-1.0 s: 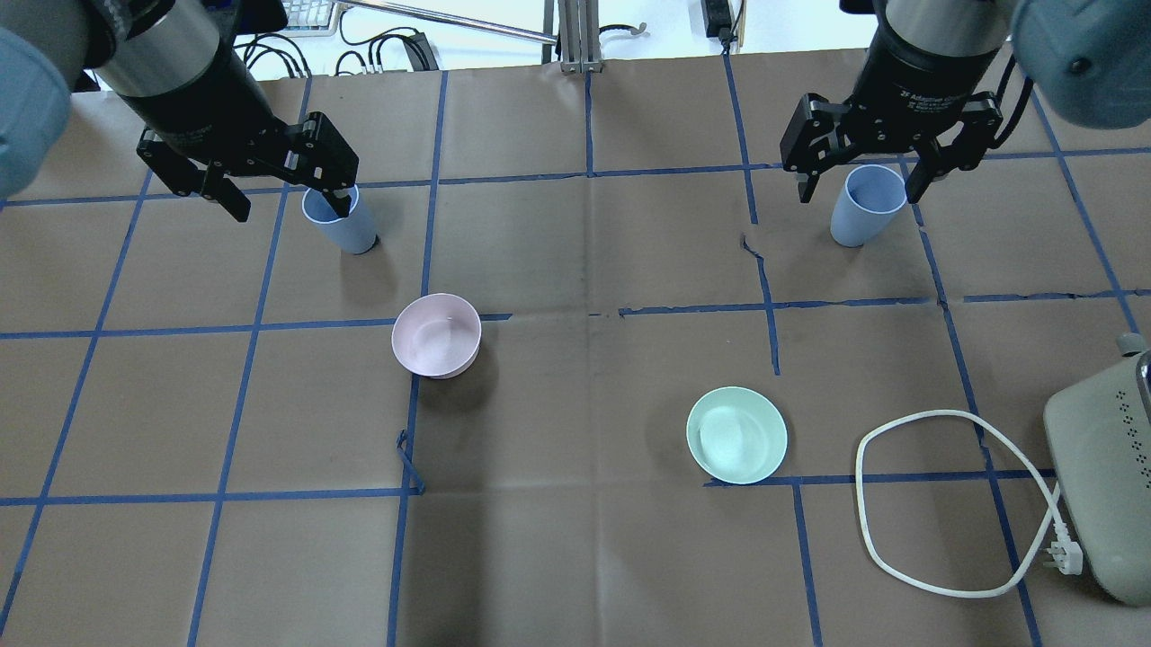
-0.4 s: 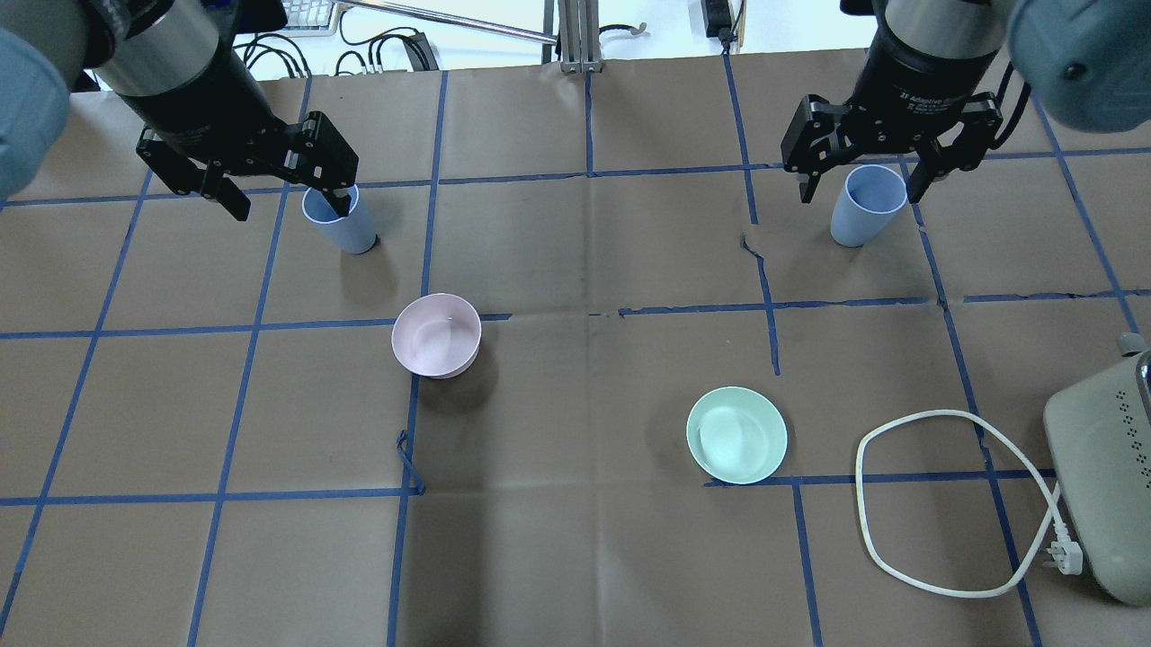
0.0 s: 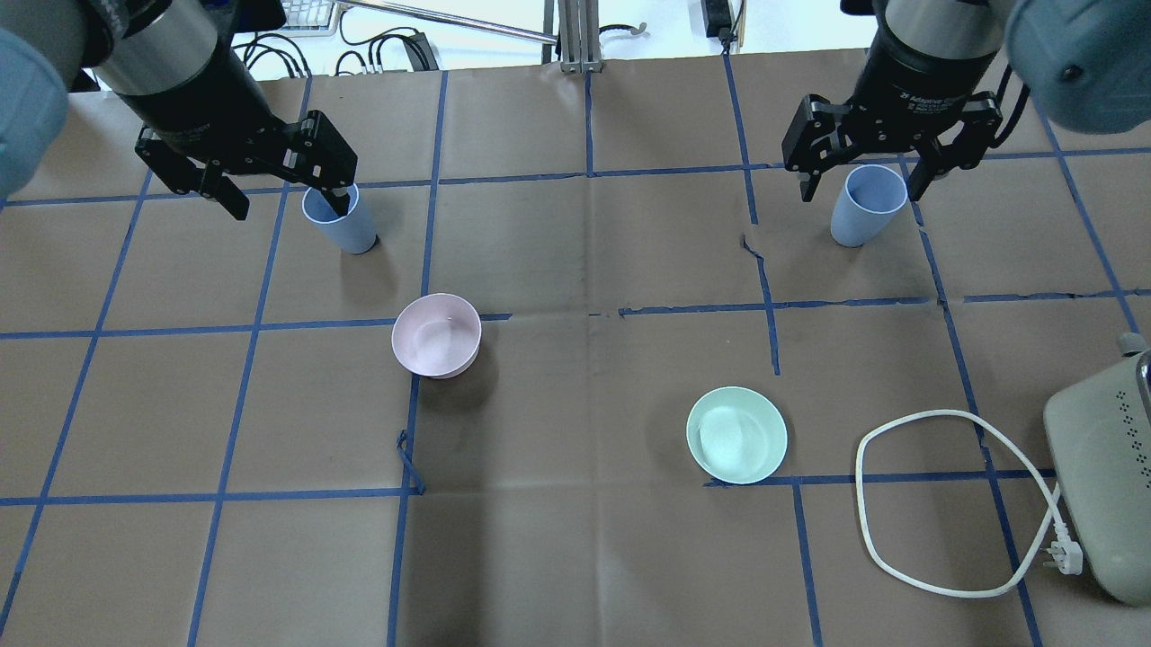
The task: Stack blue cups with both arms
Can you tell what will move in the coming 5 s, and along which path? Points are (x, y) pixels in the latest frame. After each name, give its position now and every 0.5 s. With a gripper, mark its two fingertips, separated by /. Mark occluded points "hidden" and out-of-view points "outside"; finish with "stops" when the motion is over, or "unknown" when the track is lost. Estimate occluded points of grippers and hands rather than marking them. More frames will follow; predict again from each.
blue cup: (342, 217) (342, 217) (342, 217) (342, 217) (342, 217) (342, 217) (342, 217) (342, 217) (350, 216) (391, 197) (514, 207)
blue cup: (867, 205) (867, 205) (867, 205) (867, 205) (867, 205) (867, 205) (871, 204) (900, 160) (934, 153) (932, 164) (932, 165)
robot's left gripper: (252, 215)/(343, 210) (249, 213)/(341, 208) (247, 212)/(340, 207) (246, 210)/(338, 205) (267, 180)/(350, 176) (284, 183)/(353, 180) (320, 194)/(381, 193) (346, 204)/(386, 204) (367, 199)/(369, 199) (438, 176)/(440, 176) (569, 193)/(572, 193)
robot's right gripper: (813, 185)/(908, 184) (877, 112)/(961, 104) (919, 111)/(995, 101) (896, 162)/(963, 155) (881, 192)/(945, 185) (888, 204)/(925, 200) (906, 195)/(911, 195) (949, 143)/(952, 142) (978, 140)/(982, 140) (974, 154)/(978, 154) (974, 154)/(978, 154)

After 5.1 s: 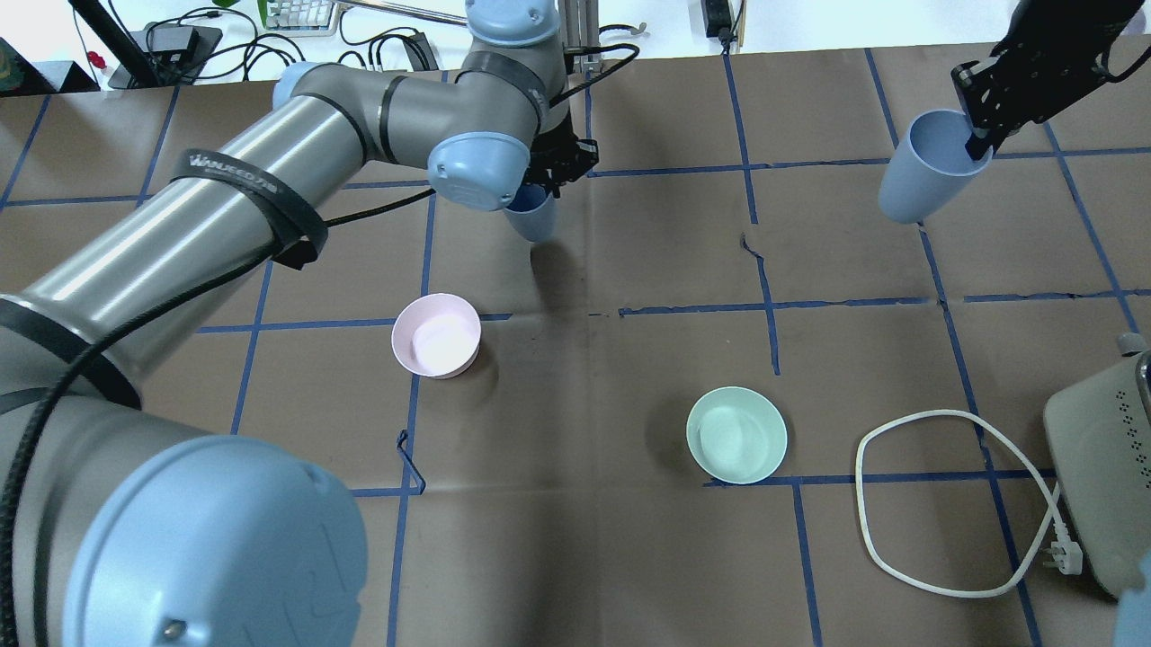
blue cup: (530, 208) (577, 224) stops
blue cup: (932, 165) (932, 165) (932, 165) (819, 161) (695, 157) (593, 163) (575, 172) (574, 189) (576, 200) stops
robot's left gripper: (575, 196)/(578, 196) (589, 209)/(600, 209) (559, 204)/(611, 202) (393, 223)/(474, 222) (307, 276)/(400, 271) (289, 266)/(382, 257) stops
robot's right gripper: (974, 154)/(978, 154) (974, 154)/(978, 154) (974, 154)/(978, 154) (918, 143)/(922, 143) (759, 141)/(763, 141) (627, 163)/(630, 164) (607, 170)/(610, 171) (604, 188)/(608, 189) (602, 198)/(609, 199) (575, 158)/(633, 169) (658, 139)/(741, 146)

